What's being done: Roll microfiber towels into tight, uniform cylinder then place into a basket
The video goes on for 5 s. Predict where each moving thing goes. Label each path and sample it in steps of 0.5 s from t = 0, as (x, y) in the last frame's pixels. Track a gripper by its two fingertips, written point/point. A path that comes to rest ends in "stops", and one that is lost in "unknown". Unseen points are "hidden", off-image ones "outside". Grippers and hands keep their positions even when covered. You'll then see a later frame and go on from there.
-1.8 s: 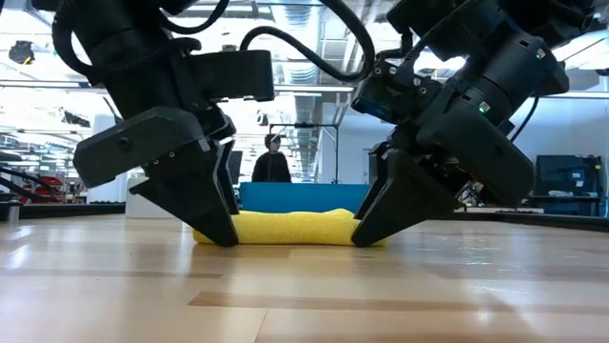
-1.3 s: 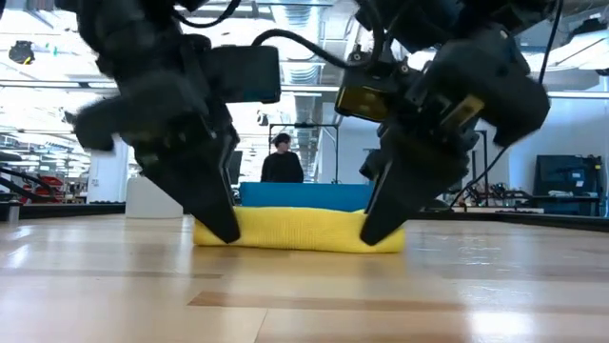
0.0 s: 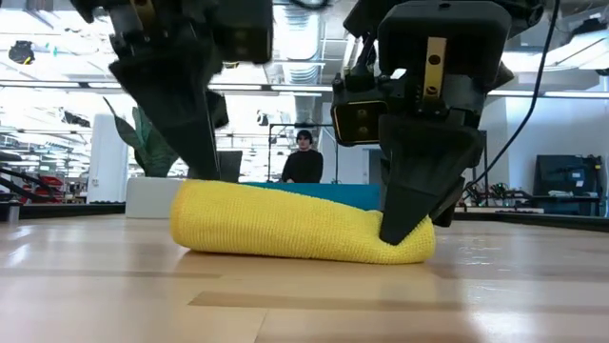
robot's left gripper: (213, 185)/(208, 178) (231, 125)/(221, 119) (263, 186)/(263, 186) (245, 213)/(245, 213) (260, 176)/(260, 176) (246, 189)/(246, 189) (230, 232)/(230, 232) (223, 237)/(223, 237) stops
robot's right gripper: (388, 247)/(388, 251) (376, 245)/(376, 248) (377, 246)/(377, 249) (382, 245)/(383, 251) (385, 247)/(385, 252) (384, 247)/(385, 252) (385, 246)/(386, 253) (387, 213)/(387, 230) (446, 129)/(425, 145) (402, 192)/(375, 188) (357, 201)/(344, 196)

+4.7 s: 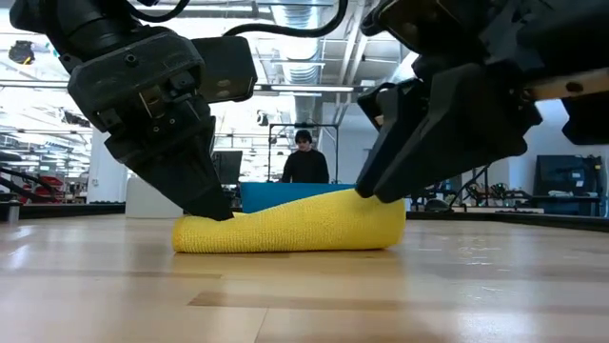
robot's left gripper: (227, 238)/(227, 238) (229, 237)/(229, 237) (244, 229)/(244, 229) (242, 229)/(243, 229) (245, 223)/(246, 227) (268, 138)/(258, 136) (258, 218)/(253, 234) (239, 243)/(239, 246) (223, 262)/(222, 262) (207, 252)/(206, 252) (220, 248)/(219, 248)
robot's right gripper: (378, 198)/(357, 192) (368, 216)/(355, 211) (379, 242)/(368, 235) (380, 258)/(369, 251) (381, 259)/(370, 253) (381, 259)/(371, 253) (381, 259)/(371, 253) (384, 256)/(375, 253) (393, 235)/(381, 234) (431, 195)/(407, 198) (420, 143)/(398, 133)

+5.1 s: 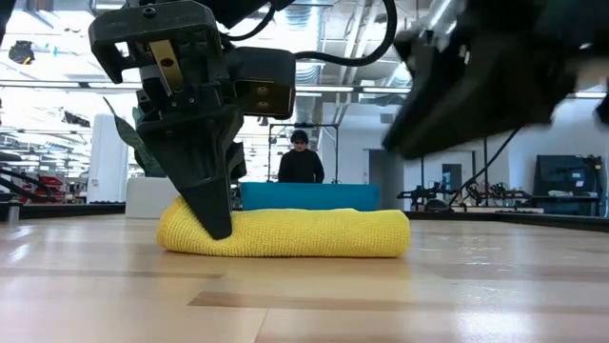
yellow microfiber towel: (284, 232) (284, 232) (284, 232) (281, 231) (278, 228) (282, 222) (295, 225) (303, 224) (304, 224) (305, 227) (316, 229)
robot's left gripper: (221, 248)/(220, 247) (223, 247)/(222, 247) (229, 245)/(229, 244) (230, 245)/(229, 244) (230, 245)/(229, 244) (223, 210)/(222, 209) (214, 211)/(210, 207) (168, 220)/(153, 221) (213, 135)/(197, 134) (233, 215)/(230, 217) (245, 238)/(245, 238)
robot's right gripper: (403, 154)/(384, 143) (394, 235)/(364, 212) (387, 269)/(353, 238) (372, 273)/(353, 252) (355, 264)/(350, 254) (372, 255)/(370, 256) (372, 239)/(373, 243) (369, 237)/(371, 240) (366, 235)/(369, 240) stops

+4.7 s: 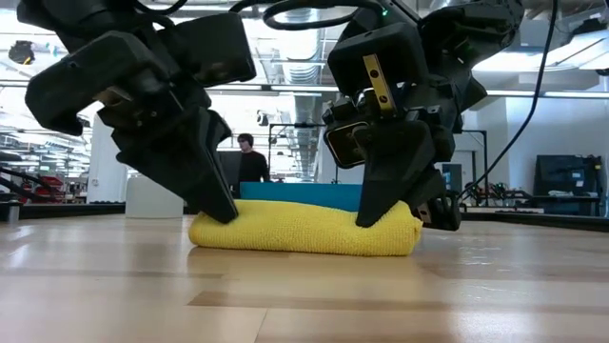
yellow microfiber towel: (305, 228) (323, 230) (324, 230) (324, 226) (321, 226) (319, 225) (311, 223) (301, 224) (308, 224) (315, 224) (317, 223)
robot's left gripper: (233, 217)/(232, 218) (243, 252)/(243, 252) (239, 256)/(239, 256) (243, 255)/(243, 255) (242, 256)/(243, 255) (242, 256)/(242, 256) (242, 256)/(242, 256) (243, 256)/(244, 256) (244, 255)/(244, 255) (241, 257)/(242, 257) (229, 264)/(229, 264)
robot's right gripper: (366, 233)/(369, 237) (373, 230)/(377, 243) (407, 182)/(407, 224) (454, 84)/(414, 106) (423, 229)/(396, 219) (387, 226)/(374, 219) (365, 221)/(361, 215) (352, 222)/(353, 220) (359, 218)/(359, 217) (413, 128)/(399, 125) (401, 224)/(381, 202)

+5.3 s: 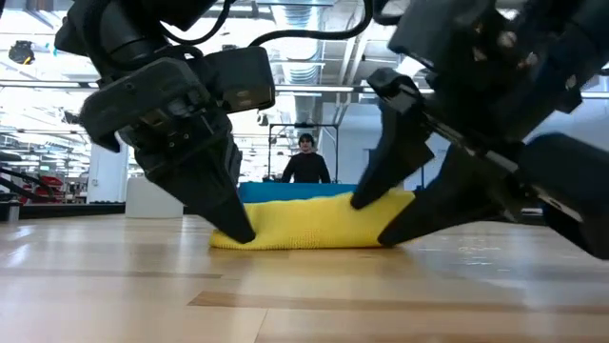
yellow microfiber towel: (314, 222) (312, 225) (311, 224) (308, 222) (305, 220) (305, 221) (307, 223) (333, 227) (359, 230) (366, 229) (373, 228)
robot's left gripper: (227, 265)/(227, 265) (227, 265)/(227, 266) (238, 245)/(238, 245) (239, 165)/(238, 165) (251, 168)/(248, 173) (250, 187)/(250, 202) (243, 217)/(240, 231) (238, 254)/(237, 255) (223, 251)/(223, 242) (220, 248)/(217, 241) (194, 184)/(185, 176)
robot's right gripper: (383, 246)/(354, 207) (391, 253)/(364, 215) (391, 269)/(373, 248) (381, 262)/(379, 259) (378, 262)/(375, 258) (378, 262)/(376, 259) (379, 263)/(377, 259) (422, 268)/(415, 268) (497, 250)/(487, 260) (482, 257)/(475, 266) (482, 257)/(474, 265)

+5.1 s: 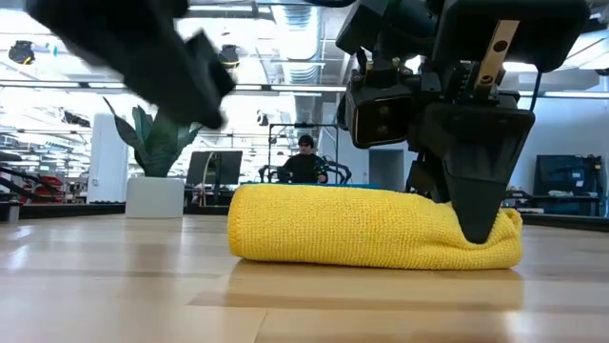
yellow microfiber towel: (374, 228) (374, 228) (378, 234) (383, 234) (377, 226) (375, 224) (374, 225) (366, 231) (361, 227) stops
robot's left gripper: (217, 136)/(206, 125) (295, 168)/(287, 162) (309, 218)/(307, 219) (298, 249)/(300, 250) (297, 249)/(303, 248) (297, 251)/(302, 249) (297, 251)/(303, 249) (306, 244)/(311, 243) (311, 137)/(314, 133) (345, 171)/(348, 171) (316, 223)/(321, 225)
robot's right gripper: (481, 257)/(473, 265) (481, 259)/(474, 267) (482, 260)/(475, 268) (483, 254)/(467, 273) (486, 177)/(458, 195) (553, 92)/(474, 109) (451, 203)/(421, 195) (403, 240)/(395, 235) (407, 252)/(402, 250) stops

